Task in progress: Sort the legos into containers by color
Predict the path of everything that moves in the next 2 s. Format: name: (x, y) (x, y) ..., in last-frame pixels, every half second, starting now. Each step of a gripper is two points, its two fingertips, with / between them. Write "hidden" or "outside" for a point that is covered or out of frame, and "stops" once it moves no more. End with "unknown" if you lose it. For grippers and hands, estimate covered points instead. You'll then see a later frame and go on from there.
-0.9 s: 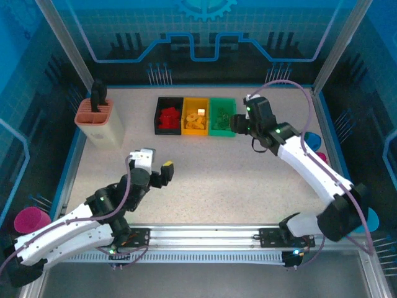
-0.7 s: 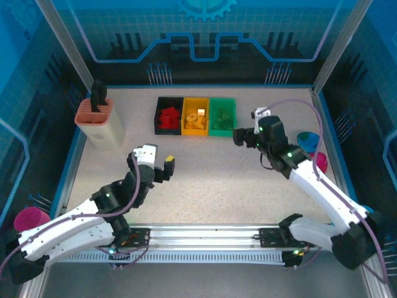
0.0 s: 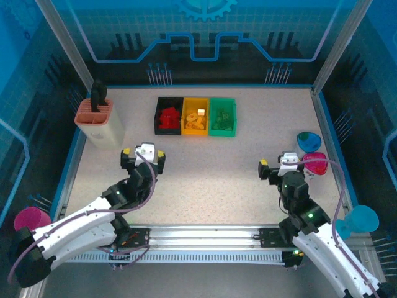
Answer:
robot's left gripper: (130, 149)/(156, 152) (123, 157)/(147, 156) (128, 146)/(150, 145) (122, 145)/(144, 143) (125, 138)/(146, 136)
robot's right gripper: (265, 160)/(290, 158) (262, 165)/(286, 162) (265, 153)/(287, 154) (260, 138)/(281, 136) (257, 138)/(278, 135)

